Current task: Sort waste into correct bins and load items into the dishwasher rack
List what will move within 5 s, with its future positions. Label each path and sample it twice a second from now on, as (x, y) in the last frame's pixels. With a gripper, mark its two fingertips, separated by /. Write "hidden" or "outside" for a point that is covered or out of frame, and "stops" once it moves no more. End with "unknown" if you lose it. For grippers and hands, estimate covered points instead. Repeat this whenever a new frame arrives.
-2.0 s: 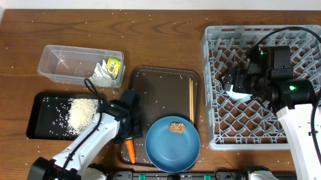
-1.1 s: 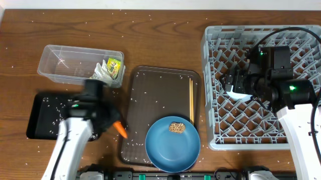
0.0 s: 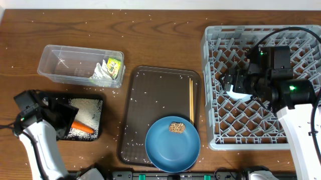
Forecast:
blue plate: (173, 144) (173, 144) (173, 144) (168, 141) (157, 131) (157, 119) (127, 102) (75, 105) (42, 112) (42, 108) (66, 98)
brown mushroom-like food piece: (177, 127) (177, 127) (177, 127) (173, 125) (164, 117) (165, 108) (141, 98) (90, 106) (61, 117) hidden hidden
robot's left gripper: (70, 122)/(77, 109) (123, 113)/(139, 115) (139, 129)/(151, 133) (145, 126)/(153, 128) (132, 119)/(140, 120) (135, 119)/(135, 119) (100, 103)/(101, 103) (43, 116)/(44, 116) (15, 116)/(16, 116) (14, 110)/(15, 110) (16, 104)/(16, 105)
robot's right gripper: (221, 78)/(245, 81) (228, 74)/(252, 82) (243, 72)/(265, 86) (243, 71)/(265, 85) (243, 71)/(265, 85) stops

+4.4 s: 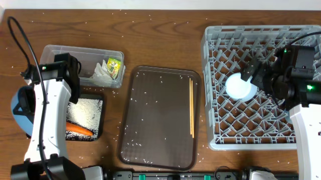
blue plate: (35, 111) (59, 101) (83, 90) (112, 83) (148, 79) (179, 76) (203, 70) (295, 42) (303, 51) (301, 53) (298, 53)
robot's left gripper: (15, 112)/(16, 112) (15, 105)/(16, 105) (31, 104)/(32, 104) (99, 74)/(100, 74) (130, 70)/(131, 70) (140, 70)/(143, 71) (135, 67)/(153, 72) (134, 67)/(154, 72) (134, 67)/(154, 73) (134, 69)/(153, 75) (133, 71)/(153, 77)
robot's right gripper: (243, 69)/(266, 83) (243, 70)/(266, 83) (242, 70)/(265, 82) (212, 69)/(226, 70) (181, 81)/(193, 76) (196, 70)/(196, 70) (228, 69)/(228, 69) outside outside (301, 46)/(301, 46) (310, 37)/(310, 37)

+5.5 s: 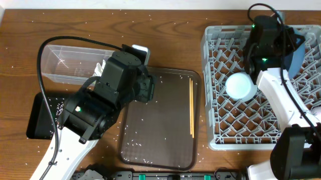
blue plate: (286, 55) (274, 62) (263, 69) (251, 76) stops
wooden chopstick: (191, 106) (191, 106) (191, 106) (191, 106) (191, 106) (191, 106) (191, 106) (186, 107) (198, 80) (208, 88) (218, 96)
robot's left gripper: (133, 71)/(153, 77) (133, 71)/(153, 77) (133, 70)/(153, 77) (133, 70)/(153, 77) (117, 73)/(148, 81) (100, 78)/(130, 83) (78, 88)/(112, 88) stops
robot's right gripper: (303, 39)/(303, 39) (295, 41)/(296, 41) (259, 56)/(274, 43) (219, 61)/(240, 51) (200, 74)/(217, 69) (180, 98)/(189, 97) (183, 108)/(190, 108) (186, 109)/(186, 109) (202, 85)/(202, 85) (213, 88)/(224, 86) (188, 102)/(198, 101)

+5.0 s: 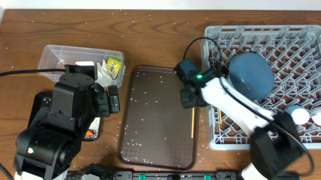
wooden chopstick: (193, 109) (191, 109) (193, 98) (208, 86) (217, 95) stops
robot's right gripper: (188, 102)/(198, 101) (187, 108)/(193, 108) (185, 103)/(185, 103) (221, 78)/(221, 78) (199, 87)/(223, 83) (214, 103)/(242, 95) (244, 122)/(278, 115) (226, 112)/(254, 108) (217, 108)/(242, 100) stops

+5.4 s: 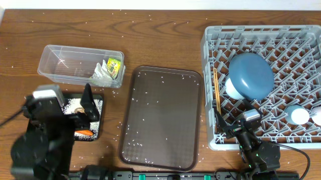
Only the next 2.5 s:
robot's left gripper: (51, 88)/(89, 85) (67, 99)/(101, 99) (79, 98)/(110, 99) (87, 99)/(114, 100) (90, 101)/(116, 103) (90, 101)/(117, 103)

